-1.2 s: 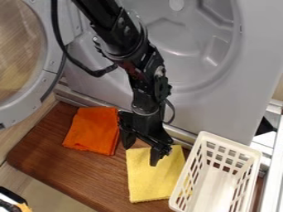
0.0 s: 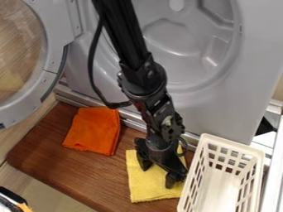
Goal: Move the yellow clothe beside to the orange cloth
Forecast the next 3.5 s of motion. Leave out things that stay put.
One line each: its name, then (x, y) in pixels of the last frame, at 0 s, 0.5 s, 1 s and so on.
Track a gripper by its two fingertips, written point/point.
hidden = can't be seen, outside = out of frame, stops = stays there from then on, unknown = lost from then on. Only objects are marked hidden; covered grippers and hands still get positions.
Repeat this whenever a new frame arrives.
yellow cloth: (159, 174) (158, 172) (134, 158) (111, 149) (107, 151) (111, 154) stops
orange cloth: (94, 131) (94, 131) (88, 129) (78, 126) (75, 126) (77, 127) stops
black robot gripper: (145, 170)/(169, 188) (143, 168)/(167, 184) (120, 153)/(144, 166) (97, 146)/(121, 155) (94, 147)/(117, 158) (100, 142)/(124, 153) (105, 124)/(130, 135) (103, 121)/(129, 134)

